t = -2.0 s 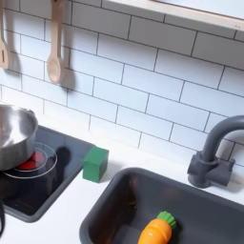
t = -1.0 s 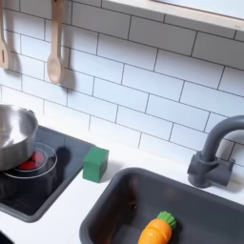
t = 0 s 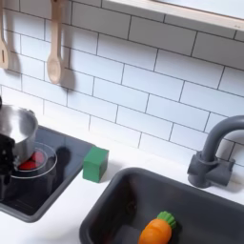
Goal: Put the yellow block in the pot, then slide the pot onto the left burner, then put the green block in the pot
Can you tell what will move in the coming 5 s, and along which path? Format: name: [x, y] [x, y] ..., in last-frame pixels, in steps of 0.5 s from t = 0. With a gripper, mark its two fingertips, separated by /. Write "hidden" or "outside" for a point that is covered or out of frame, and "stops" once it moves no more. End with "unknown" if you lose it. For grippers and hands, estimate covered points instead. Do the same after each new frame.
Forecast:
gripper: outside/[1, 190] outside outside outside outside outside outside outside outside outside outside

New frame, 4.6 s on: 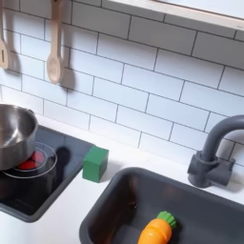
yellow block: hidden hidden hidden hidden hidden hidden hidden hidden hidden [1, 119] [0, 130]
gripper: outside outside outside outside outside outside outside outside outside/[8, 102] outside/[4, 116] outside/[3, 121]

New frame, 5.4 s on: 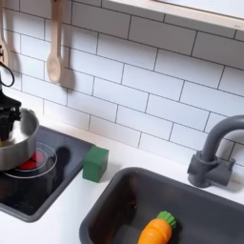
gripper: outside/[3, 132] outside/[4, 136] outside/[3, 141] outside/[8, 143] outside/[9, 144] outside/[4, 119] outside/[7, 105] outside/[20, 115] outside/[26, 129] outside/[28, 129] [4, 120]/[35, 126]

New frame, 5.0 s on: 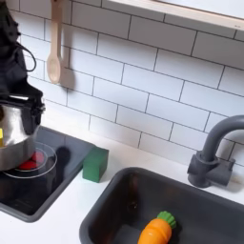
gripper: [4, 120]/[35, 126] [19, 119]/[47, 126] [15, 130]/[43, 138] [10, 137]/[39, 145] [14, 142]/[41, 150] [21, 134]/[48, 141] [19, 147]/[46, 155] [23, 151]/[40, 156] [32, 153]/[33, 154] [32, 151]/[32, 152] [31, 143]/[31, 143]

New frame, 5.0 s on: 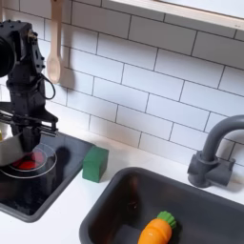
steel pot: [5, 134] [4, 131] [3, 128] [2, 126] [1, 123] stops
gripper: [31, 143]/[31, 143] [29, 139]/[29, 139] [23, 137]/[24, 137] [16, 134]/[16, 134] [10, 129]/[10, 129] [7, 127]/[7, 127] [2, 126]/[2, 127] [2, 126]/[2, 126] [1, 125]/[2, 125] outside outside

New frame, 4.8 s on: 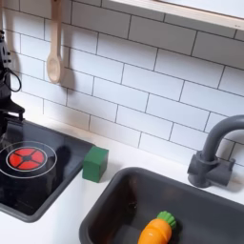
gripper: outside outside/[7, 134] outside/[16, 124] outside/[21, 111] outside/[27, 115] [16, 125]/[44, 131] [32, 134]/[60, 141] [34, 134]/[61, 141] [67, 138]/[94, 147] [81, 144]/[110, 149] [91, 149]/[119, 155]

